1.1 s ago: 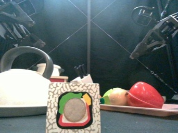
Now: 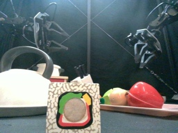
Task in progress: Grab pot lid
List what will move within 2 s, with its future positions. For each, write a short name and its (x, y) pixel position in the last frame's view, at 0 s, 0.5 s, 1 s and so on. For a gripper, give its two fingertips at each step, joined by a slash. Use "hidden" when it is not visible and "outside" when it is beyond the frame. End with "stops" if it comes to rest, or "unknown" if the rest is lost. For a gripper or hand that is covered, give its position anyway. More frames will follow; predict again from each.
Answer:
left gripper: (69, 37)/(68, 49) (66, 38)/(65, 49) (65, 39)/(64, 50) (64, 40)/(64, 51) (64, 40)/(63, 52)
right gripper: (136, 62)/(141, 67) (144, 71)/(150, 75) (146, 83)/(153, 85) (146, 87)/(152, 89) (146, 90)/(151, 91)

